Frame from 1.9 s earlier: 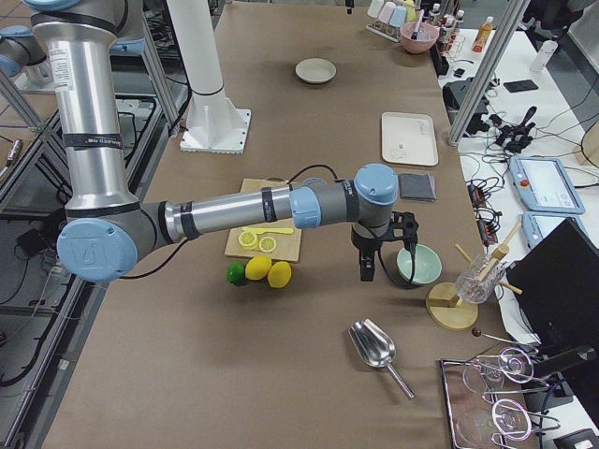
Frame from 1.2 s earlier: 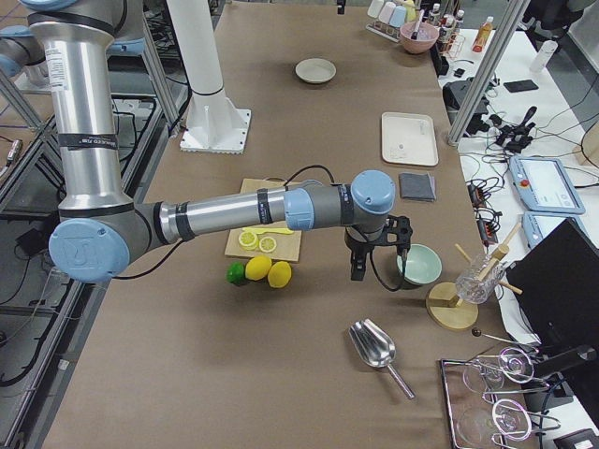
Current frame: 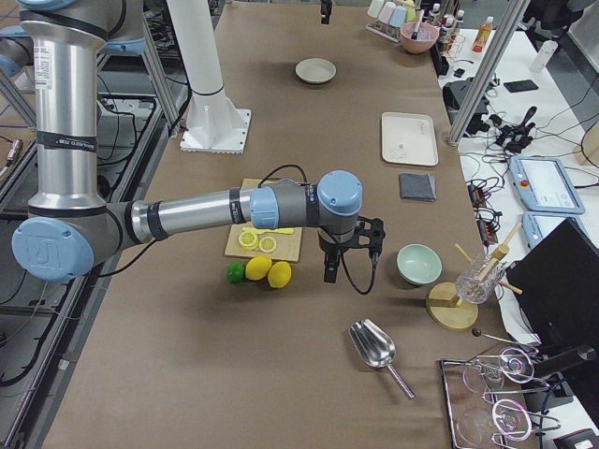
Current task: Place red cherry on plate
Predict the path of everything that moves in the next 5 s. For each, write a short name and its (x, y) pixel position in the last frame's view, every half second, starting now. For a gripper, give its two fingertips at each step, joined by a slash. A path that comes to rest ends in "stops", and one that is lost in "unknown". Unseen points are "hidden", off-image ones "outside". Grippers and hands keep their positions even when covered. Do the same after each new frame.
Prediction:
cream round plate: (315, 70) (315, 70) (315, 70) (315, 70) (315, 70) (315, 70) (313, 68) (328, 71) (338, 79) (334, 101) (331, 121)
robot's left gripper: (325, 26)/(322, 25) (326, 46)/(321, 47) (319, 61)/(314, 60) (317, 60)/(312, 60) (316, 61)/(312, 61) (315, 63)/(314, 63) (317, 63)/(316, 63) (326, 64)/(326, 64) (340, 74)/(340, 74) (337, 100)/(337, 100) (330, 111)/(330, 112)

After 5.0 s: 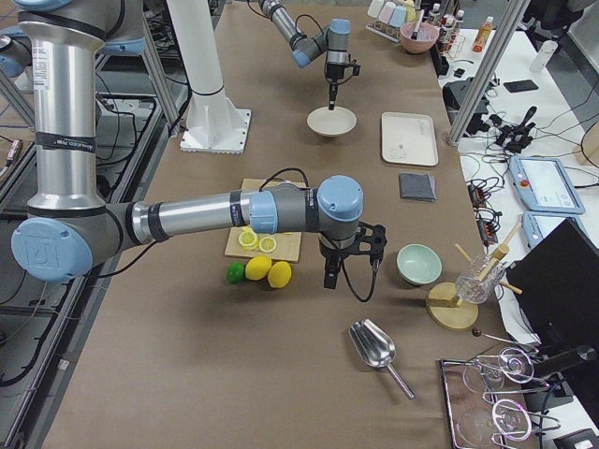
cream round plate: (331, 121) (325, 127) (325, 130) (325, 133) (325, 133) (325, 133) hidden hidden hidden hidden (325, 133)
robot's left gripper: (331, 111)/(331, 111) (325, 117)/(325, 117) (324, 116)/(323, 118) (324, 100)/(322, 104) (332, 62)/(329, 63) (341, 33)/(340, 34) (348, 12)/(352, 14) (340, 2)/(342, 5) outside/(337, 3) stops
robot's right gripper: (336, 250)/(331, 282) (335, 252)/(330, 284) (336, 253)/(330, 286) (337, 253)/(331, 285) (345, 241)/(339, 274) (349, 226)/(344, 258) (347, 209)/(345, 240) (340, 190)/(342, 220) (321, 170)/(325, 198) (308, 157)/(308, 182) (298, 175)/(295, 197)

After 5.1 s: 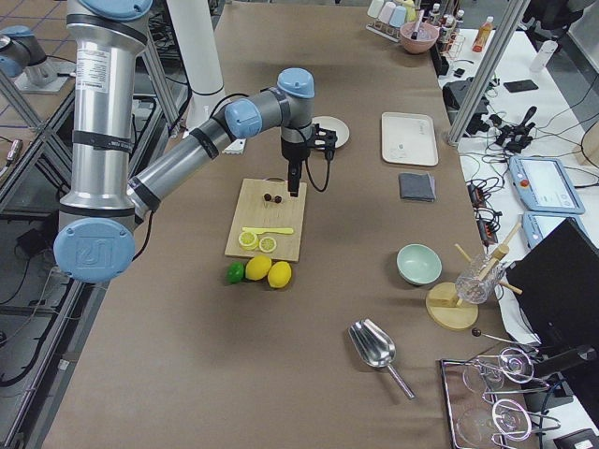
dark red cherry pair: (272, 198) (272, 198) (272, 198) (272, 198) (272, 198) (272, 198) (272, 198) (272, 198) (273, 198) (275, 195) (283, 180)
robot's right gripper: (298, 175)/(295, 197) (291, 163)/(288, 182) (279, 164)/(277, 180) (274, 168)/(272, 184) (275, 182)/(273, 199) (273, 188)/(272, 204) (271, 190)/(269, 203) (271, 194)/(269, 203) (270, 198)/(269, 201) (272, 191)/(271, 194) (280, 176)/(279, 179)

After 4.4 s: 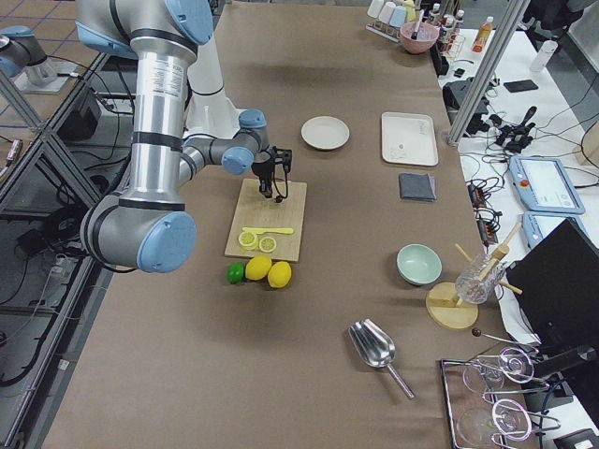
dark red cherry pair: (273, 197) (281, 184) (291, 156) (300, 127) (311, 105) (320, 99) (325, 108) (329, 116) (329, 124) (325, 131) (324, 134)
robot's right gripper: (271, 193)/(270, 196) (278, 180)/(278, 183) (289, 152)/(289, 155) (294, 119)/(293, 122) (309, 100)/(309, 103) (318, 92)/(318, 94) (328, 99)/(328, 100) (330, 112)/(330, 114) (327, 123)/(327, 125) (325, 128)/(325, 130) (322, 117)/(322, 128)

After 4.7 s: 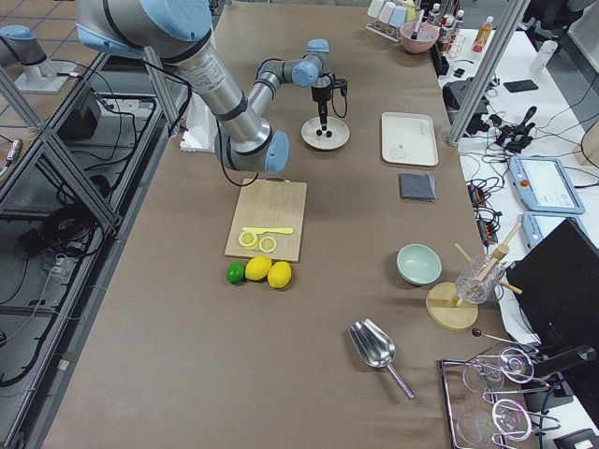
robot's left gripper: outside outside outside/(322, 1) (323, 0)/(321, 3) outside/(318, 3) outside/(317, 0) outside outside outside outside outside/(343, 3)
robot's right gripper: (324, 125)/(324, 130) (318, 115)/(319, 127) (327, 126)/(330, 141) (349, 161)/(354, 179) (356, 182)/(366, 201) (356, 225)/(368, 250) (357, 273)/(370, 305) (345, 294)/(357, 329) (339, 296)/(350, 331) (340, 295)/(351, 330) (348, 292)/(359, 327)

